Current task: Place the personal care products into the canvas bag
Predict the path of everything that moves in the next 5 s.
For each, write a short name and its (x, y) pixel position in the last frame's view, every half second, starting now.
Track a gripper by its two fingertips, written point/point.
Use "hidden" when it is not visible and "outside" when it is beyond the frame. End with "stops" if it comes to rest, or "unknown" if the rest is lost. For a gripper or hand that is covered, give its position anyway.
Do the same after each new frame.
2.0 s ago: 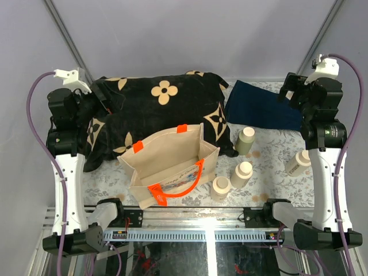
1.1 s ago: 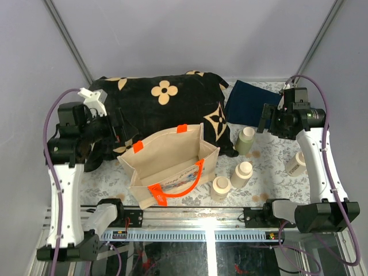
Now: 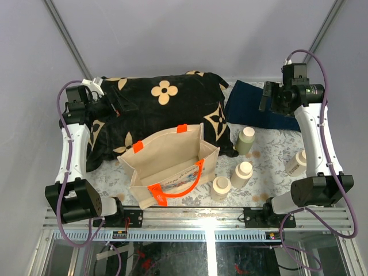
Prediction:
green bottle with cream cap: (245, 141) (245, 141) (245, 141) (245, 141) (246, 135) (248, 103) (222, 106) (195, 130) (190, 148) (191, 154) hidden
robot's left gripper: (125, 115)/(136, 106) (126, 118)/(141, 114) (125, 123)/(143, 124) (123, 130)/(142, 133) (126, 131)/(144, 135) (132, 139)/(149, 145) (131, 143)/(149, 147) (135, 139)/(150, 142) (138, 139)/(145, 140) (137, 137)/(139, 137) (137, 137)/(139, 138)
robot's right gripper: (261, 110)/(283, 114) (245, 132)/(266, 134) (241, 138)/(261, 140) (238, 138)/(252, 138) (239, 133)/(255, 132) (242, 90)/(260, 90) (214, 102)/(229, 97) (185, 129)/(198, 120) (179, 146)/(193, 136) (184, 156)/(198, 146) (185, 160)/(198, 150)

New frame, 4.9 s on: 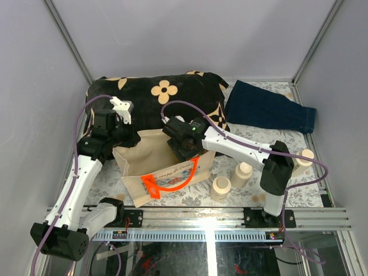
tall beige bottle: (241, 175) (241, 175) (241, 175) (241, 175) (241, 175) (241, 175) (241, 175) (242, 174) (243, 161) (229, 116) (172, 133)
robot's right gripper: (185, 159)/(198, 150) (187, 163)/(200, 154) (181, 152)/(198, 140) (200, 138)/(222, 128) (234, 160)/(258, 160) (232, 169)/(254, 171) (231, 169)/(252, 170) (234, 173)/(251, 173) (236, 158)/(253, 157) (225, 113)/(244, 110) (167, 136)/(181, 123)

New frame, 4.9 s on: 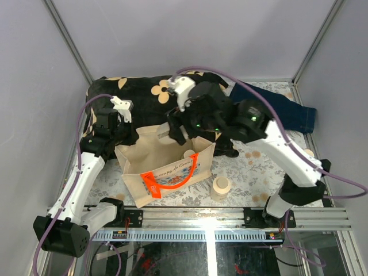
tall beige bottle: (173, 132) (171, 147) (171, 158) (173, 159) (174, 161) (174, 163) stops
robot's right gripper: (171, 133)/(185, 120) (167, 151)/(180, 139) (166, 159)/(178, 147) (171, 155)/(183, 144) (172, 156)/(184, 145) (166, 154)/(183, 140) (169, 138)/(189, 125) (210, 160)/(232, 152) (212, 182)/(232, 175) (207, 185)/(225, 179) (209, 188)/(228, 181)

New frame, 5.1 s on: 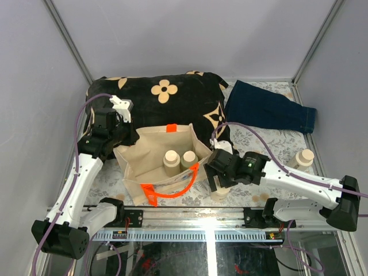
short beige bottle: (220, 189) (220, 189) (220, 189) (221, 173) hidden hidden hidden hidden hidden hidden hidden
robot's right gripper: (212, 186)/(232, 179) (212, 188)/(232, 183) (215, 193)/(231, 189) (214, 162)/(232, 158) (201, 132)/(219, 123) (179, 135)/(195, 122) (165, 159)/(177, 144) (151, 169)/(162, 155) (158, 176)/(170, 163) (166, 173)/(180, 163) (163, 174)/(176, 164)

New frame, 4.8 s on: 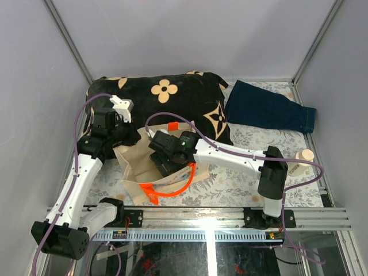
cream bottle with lettering: (299, 163) (299, 163) (299, 163) (299, 163) (299, 163) (299, 163) (299, 163) (299, 163) (299, 163) (288, 121) (234, 110)
robot's right gripper: (166, 175)/(179, 165) (161, 175)/(174, 166) (156, 165)/(174, 153) (198, 127)/(220, 123) (283, 118)/(305, 127) (294, 143)/(314, 156) (289, 155)/(308, 168) (292, 156)/(308, 167) (292, 156)/(308, 166) (282, 117)/(298, 124) (230, 104)/(246, 103)

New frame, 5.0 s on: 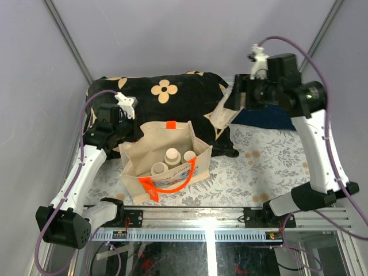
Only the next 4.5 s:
cream bottle with lettering: (229, 109) (180, 120) (156, 142) (145, 158) (143, 167) (144, 174) (144, 179) stops
robot's left gripper: (143, 134)/(143, 134) (142, 134)/(143, 134) (142, 134)/(143, 134) (142, 134)/(143, 134) (143, 134)/(143, 134) (143, 133)/(144, 133) (142, 130)/(145, 131) (130, 109)/(149, 110) (120, 109)/(141, 107) (110, 116)/(133, 114)
robot's right gripper: (225, 105)/(241, 104) (175, 118)/(190, 112) (151, 140)/(165, 132) (138, 158)/(151, 150) (136, 166)/(149, 157) (138, 173)/(151, 163) (137, 157)/(154, 144) (190, 105)/(212, 100) (264, 89)/(286, 94) (272, 110)/(292, 118)

